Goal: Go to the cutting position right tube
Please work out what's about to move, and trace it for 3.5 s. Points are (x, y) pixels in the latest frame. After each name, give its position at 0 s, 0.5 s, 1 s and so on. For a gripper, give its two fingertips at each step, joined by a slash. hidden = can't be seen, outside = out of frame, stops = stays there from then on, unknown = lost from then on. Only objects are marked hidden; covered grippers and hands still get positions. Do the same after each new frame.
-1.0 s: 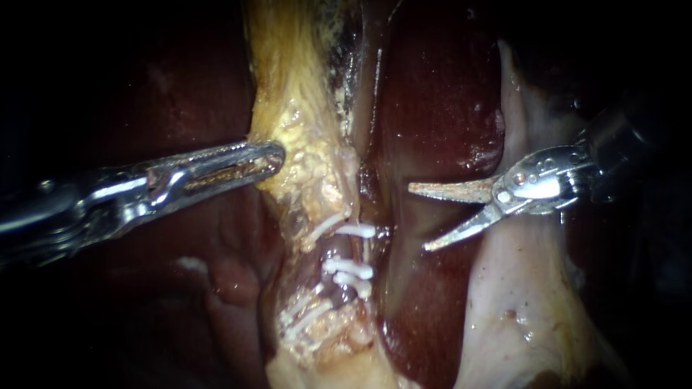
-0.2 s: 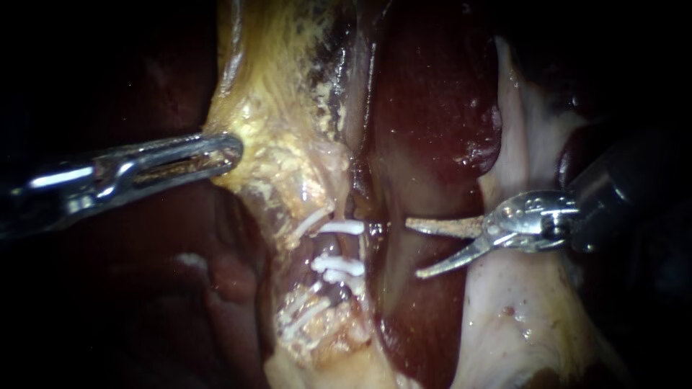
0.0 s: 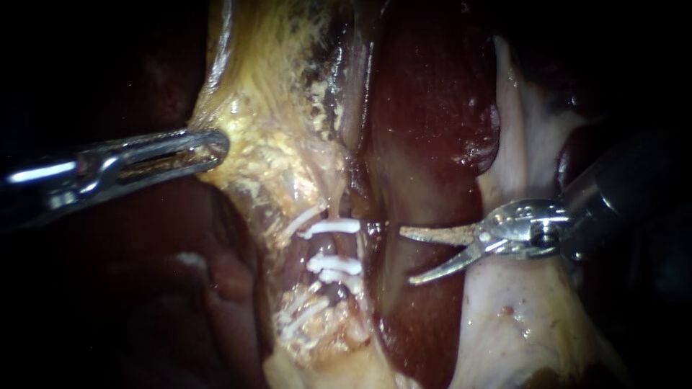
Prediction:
right gripper: (400, 231)/(410, 281) (380, 241)/(388, 282) (359, 246)/(364, 275) (344, 244)/(347, 270) (330, 243)/(333, 267) (320, 243)/(323, 266) (311, 243)/(313, 266) (305, 243)/(307, 266)

